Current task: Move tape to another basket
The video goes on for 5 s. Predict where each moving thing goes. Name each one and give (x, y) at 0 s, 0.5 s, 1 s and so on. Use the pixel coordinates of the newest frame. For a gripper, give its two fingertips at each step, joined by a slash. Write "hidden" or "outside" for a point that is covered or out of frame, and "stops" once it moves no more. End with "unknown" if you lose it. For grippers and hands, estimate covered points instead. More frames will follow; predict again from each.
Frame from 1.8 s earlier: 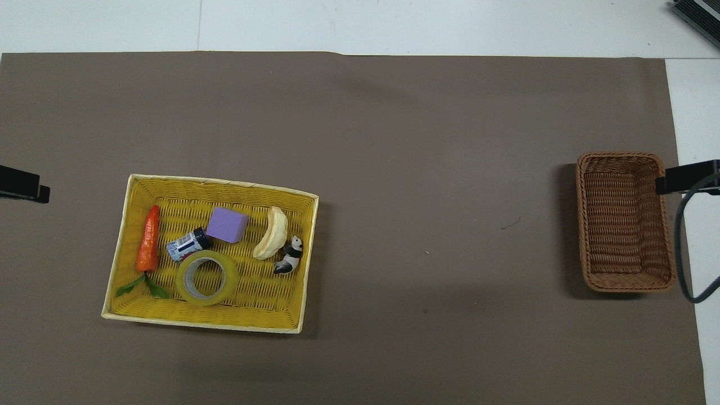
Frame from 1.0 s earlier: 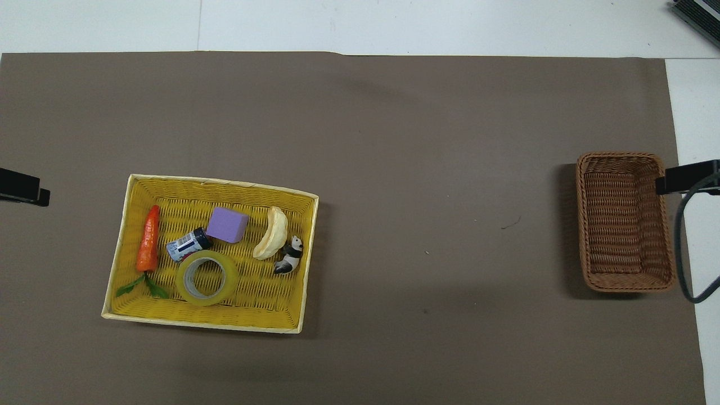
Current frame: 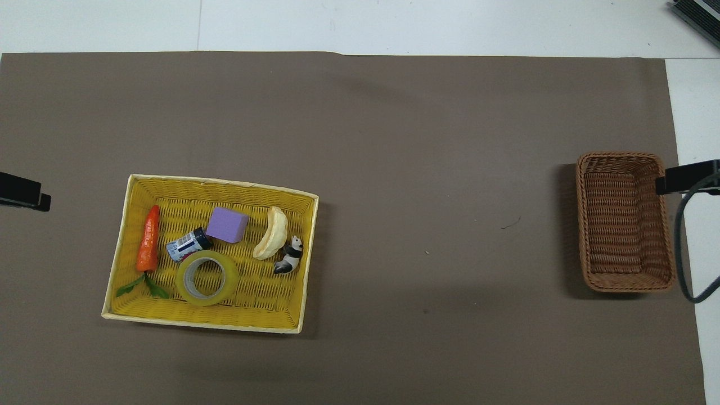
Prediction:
yellow tape roll: (207, 278) (207, 278) (207, 278) (207, 278) (207, 278) (207, 278) (207, 278) (207, 278) (208, 264) (233, 252) (281, 248)
robot's left gripper: (42, 204)/outside (47, 211)/outside (63, 236)/(0, 238) (103, 260)/(47, 261) (146, 274)/(96, 272) (177, 278)/(130, 277) (197, 283)/(155, 283) (200, 288)/(182, 290) (193, 266)/(183, 267) (194, 247)/(183, 248) (262, 254)/(250, 257)
robot's right gripper: outside/(662, 186) outside/(662, 186) outside/(662, 186) outside/(662, 186) outside/(662, 186) outside/(662, 186) outside/(662, 186) outside/(662, 186) outside/(664, 186) outside/(666, 185) (682, 190)/(622, 193)

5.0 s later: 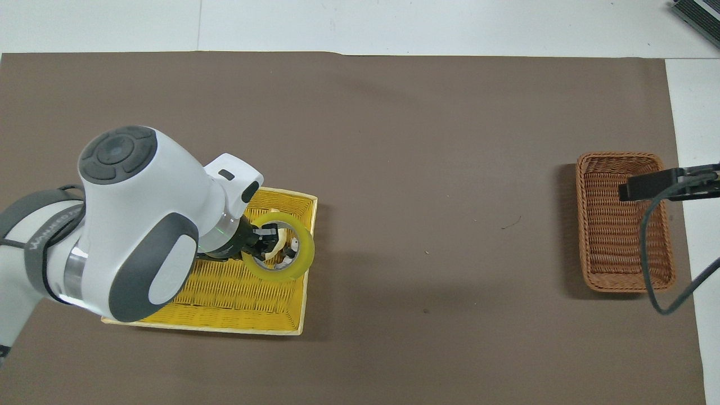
yellow tape roll: (278, 247) (343, 251) (393, 250) (431, 242) (454, 231) (461, 224) (477, 225) (531, 223) (609, 214) (624, 194) (621, 201)
robot's left gripper: (259, 254)/(247, 257) (335, 259)/(323, 264) (391, 255)/(380, 260) (424, 254)/(412, 258) (438, 239)/(427, 245) (447, 231)/(436, 237) (451, 219)/(411, 245) (396, 220)/(353, 251) (306, 213)/(260, 229) (204, 195)/(156, 201) (113, 191)/(58, 193)
robot's right gripper: (686, 189)/(625, 192) (586, 208)/(533, 218) (523, 225)/(477, 235) (495, 233)/(452, 237) (505, 231)/(466, 231) (483, 235)/(466, 234) (492, 230)/(490, 230) (556, 227)/(555, 227) (628, 220)/(627, 220) (623, 205)/(622, 204) (620, 209)/(620, 209)

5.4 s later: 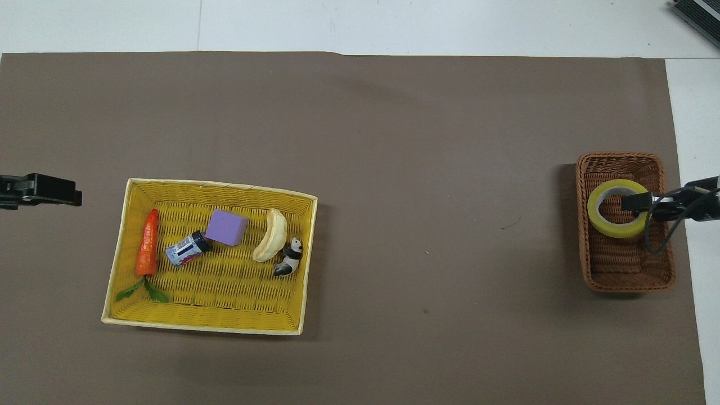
robot's left gripper: (78, 197)/(17, 201) (51, 208)/outside (54, 207)/outside stops
robot's right gripper: (620, 214)/(620, 214) (633, 215)/(613, 210) (674, 182)/(643, 179) (688, 151)/(647, 156) (664, 157)/(614, 157) (639, 174)/(585, 169) (690, 202)/(628, 197) (702, 212)/(640, 206) stops

